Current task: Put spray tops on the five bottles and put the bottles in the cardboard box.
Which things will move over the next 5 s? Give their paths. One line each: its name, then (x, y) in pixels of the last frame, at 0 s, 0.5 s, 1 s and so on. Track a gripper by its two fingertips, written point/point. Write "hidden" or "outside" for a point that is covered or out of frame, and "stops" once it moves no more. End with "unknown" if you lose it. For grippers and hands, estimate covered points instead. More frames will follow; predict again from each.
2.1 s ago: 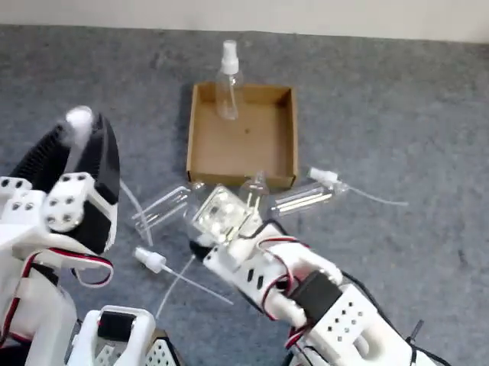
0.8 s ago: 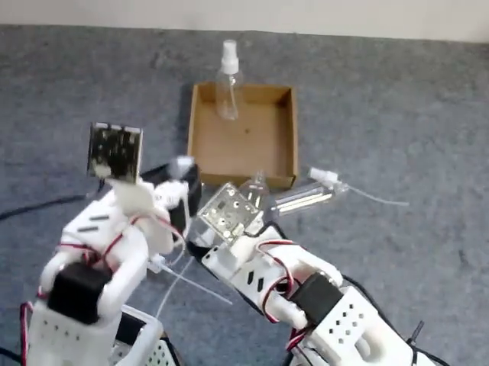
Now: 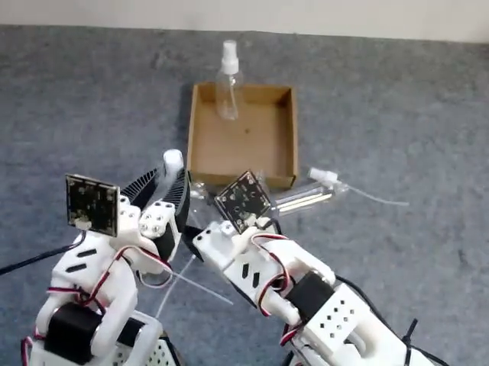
white spray top: (176, 174) (187, 155) (213, 115) (222, 110) (225, 115) (241, 114) (261, 109) (261, 110) (261, 109) (261, 109) (255, 82)
clear plastic bottle: (202, 220) (209, 199) (228, 158) (233, 152) (233, 155) (244, 155) (261, 154) (261, 155) (261, 155) (261, 155) (255, 121)
left gripper: (159, 169)/(185, 168) (153, 172)/(182, 172) (160, 177)/(195, 182) (168, 174)/(210, 191) (176, 169)/(224, 199) (173, 165)/(228, 195) (161, 164)/(221, 182) (156, 165)/(211, 180) (144, 169)/(186, 173) (145, 165)/(180, 165) (147, 169)/(181, 171)
right gripper: (180, 226)/(212, 201) (184, 203)/(219, 177) (203, 157)/(237, 142) (204, 147)/(239, 136) (201, 148)/(237, 137) (213, 143)/(250, 134) (233, 136)/(270, 129) (234, 137)/(270, 130) (234, 136)/(270, 130) (234, 136)/(270, 130) (231, 106)/(267, 101)

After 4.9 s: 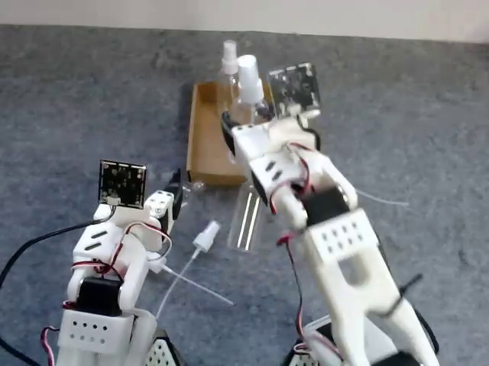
white spray top: (251, 87) (274, 60) (270, 69) (272, 71) (274, 72) stops
clear plastic bottle: (251, 128) (272, 93) (270, 100) (271, 101) (273, 102) stops
left gripper: (146, 167)/(180, 169) (149, 175)/(187, 180) (149, 175)/(187, 180) (149, 175)/(187, 180) (149, 175)/(187, 180) (149, 175)/(187, 180) (149, 175)/(187, 180) (148, 175)/(186, 179) (129, 173)/(165, 172) (114, 190)/(148, 196) (101, 213)/(132, 228)
right gripper: (225, 112)/(262, 106) (254, 82)/(285, 79) (253, 89)/(283, 86) (254, 89)/(285, 87) (256, 89)/(287, 88) (257, 87)/(290, 87) (258, 82)/(295, 82) (264, 63)/(303, 62) (291, 132)/(332, 129) (310, 195)/(348, 186) (327, 255)/(360, 241)

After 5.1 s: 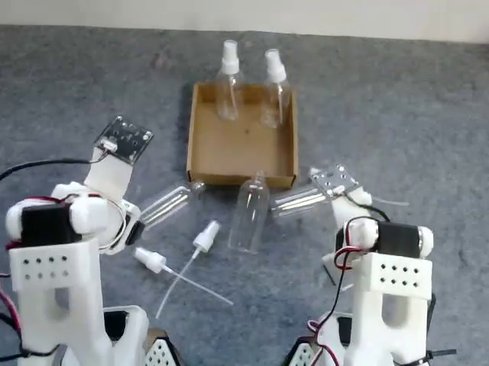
white spray top: (337, 182) (337, 182) (337, 182) (337, 182) (337, 182) (337, 179) (337, 180) (337, 179) (334, 169) (331, 157) (253, 171)
clear plastic bottle: (306, 199) (306, 199) (306, 199) (306, 199) (307, 202) (310, 213) (310, 213) (310, 213) (310, 213) (310, 213) hidden
left gripper: (98, 217)/(128, 235) (104, 213)/(135, 231) (107, 209)/(139, 226) (102, 208)/(134, 224) (105, 211)/(137, 228) (105, 211)/(137, 228) (105, 211)/(137, 228) (105, 211)/(137, 228) (86, 209)/(119, 224) (62, 207)/(96, 218) (16, 204)/(52, 211)
right gripper: (330, 267)/(363, 252) (320, 235)/(355, 225) (315, 200)/(351, 195) (327, 169)/(359, 158) (316, 180)/(345, 161) (324, 186)/(342, 167) (323, 188)/(339, 169) (319, 183)/(334, 167) (317, 175)/(332, 159) (317, 166)/(332, 149) (245, 180)/(261, 163)

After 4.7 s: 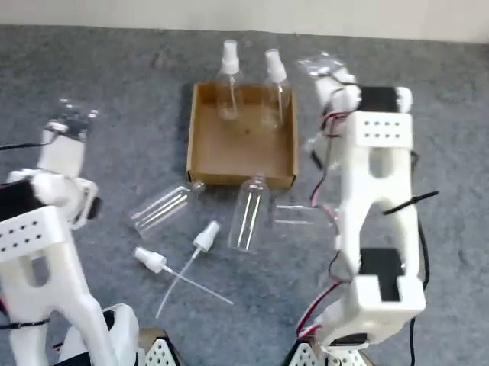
white spray top: (277, 72) (277, 72) (277, 72) (279, 71) (288, 66) hidden (283, 69) stops
white spray top: (330, 153) (228, 177) hidden hidden (165, 182) stops
clear plastic bottle: (310, 213) hidden (310, 213) (311, 214) (313, 216) (313, 216) (313, 216) (313, 216) (313, 215) (314, 213) (331, 225)
clear plastic bottle: (249, 214) (249, 214) (249, 214) (251, 213) (257, 208) (257, 208) (257, 209) (257, 209) (257, 209) (257, 209) (273, 214)
cardboard box: (242, 135) (242, 135) (242, 135) (245, 135) (255, 136) stops
left gripper: (52, 206)/(87, 216) (3, 202)/(34, 208) (0, 197)/(11, 202) (0, 197)/(11, 202) (4, 195)/(18, 200) (23, 185)/(52, 189) (55, 171)/(92, 178) (77, 174)/(112, 184) (86, 179)/(120, 189) (86, 179)/(120, 189) (91, 181)/(126, 189)
right gripper: (316, 162)/(332, 145) (209, 187)/(225, 172) (158, 190)/(174, 181) (154, 182)/(172, 177) (165, 178)/(188, 170) (235, 166)/(264, 159) (293, 183)/(327, 175) (303, 200)/(333, 208) (306, 203)/(330, 225) (312, 200)/(325, 227) (335, 207)/(351, 235)

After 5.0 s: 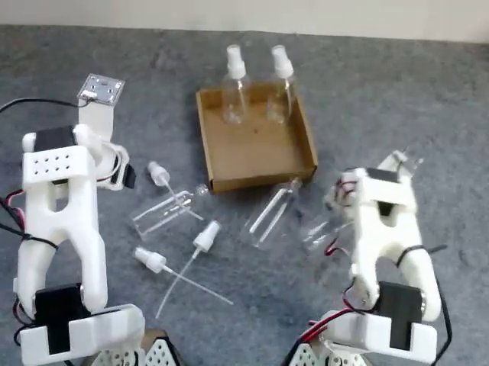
white spray top: (165, 182) (165, 182) (162, 182) hidden hidden (141, 188) (133, 176) (121, 156) hidden hidden hidden
clear plastic bottle: (331, 225) hidden hidden hidden hidden hidden hidden (380, 213) hidden hidden hidden
left gripper: (91, 181)/(126, 189) (122, 166)/(157, 164) (134, 175)/(163, 173) (135, 173)/(159, 175) (128, 164)/(150, 174) (134, 171)/(153, 179) (130, 163)/(148, 171) (119, 146)/(137, 153) (113, 151)/(133, 158) (110, 165)/(132, 172) (100, 159)/(127, 165)
right gripper: (335, 207)/(351, 235) (355, 222)/(390, 210) (362, 226)/(396, 213) (365, 227)/(398, 213) (365, 227)/(398, 213) (365, 227)/(398, 213) (366, 227)/(398, 212) (366, 227)/(397, 210) (362, 221)/(391, 205) (356, 208)/(384, 196) (353, 182)/(384, 174)

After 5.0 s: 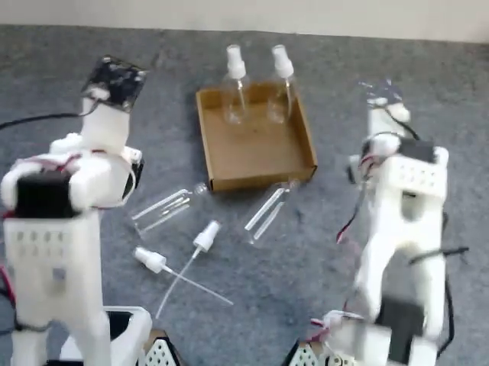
white spray top: hidden (90, 143) (84, 135) (110, 140) (158, 161) (181, 177) (187, 182) (191, 170) (194, 156) (193, 160) (195, 166)
clear plastic bottle: hidden (220, 204) (194, 227) (189, 226) (195, 224) (205, 225) (208, 215) (212, 205) (214, 198) (213, 200) (213, 205)
left gripper: (99, 159)/(127, 165) (71, 125)/(105, 122) (61, 121)/(94, 108) (91, 125)/(124, 116) (144, 144)/(171, 141) (169, 159)/(195, 159) (175, 166)/(202, 167) (170, 165)/(205, 168) (150, 154)/(195, 159) (115, 130)/(163, 130) (134, 110)/(174, 110)
right gripper: (353, 180)/(384, 173) (203, 214)/(231, 191) (175, 239)/(204, 215) (169, 237)/(198, 212) (168, 236)/(193, 203) (180, 235)/(204, 198) (188, 222)/(212, 190) (188, 207)/(214, 179) (184, 194)/(213, 169) (184, 192)/(213, 171) (186, 195)/(214, 175)

